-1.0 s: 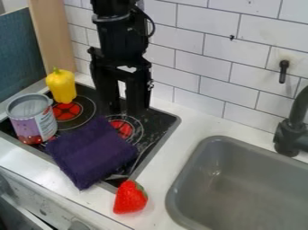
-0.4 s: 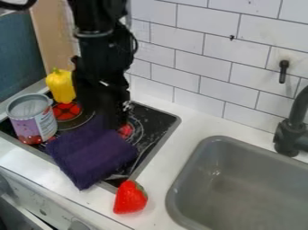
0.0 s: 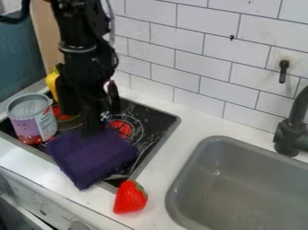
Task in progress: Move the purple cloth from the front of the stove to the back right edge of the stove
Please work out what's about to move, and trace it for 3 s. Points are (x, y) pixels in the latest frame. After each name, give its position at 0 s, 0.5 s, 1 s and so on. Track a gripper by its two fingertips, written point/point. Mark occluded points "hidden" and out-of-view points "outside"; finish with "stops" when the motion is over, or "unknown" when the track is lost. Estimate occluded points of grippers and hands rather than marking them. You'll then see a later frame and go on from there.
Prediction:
purple cloth: (92, 152) (92, 152) (92, 152) (108, 142) (125, 128) (134, 127) (142, 127)
black robot gripper: (71, 115)/(91, 136) (66, 132)/(85, 151) (64, 149)/(81, 168) (87, 135)/(106, 153) (113, 118)/(135, 132) (113, 114)/(138, 126) (113, 110)/(142, 121)

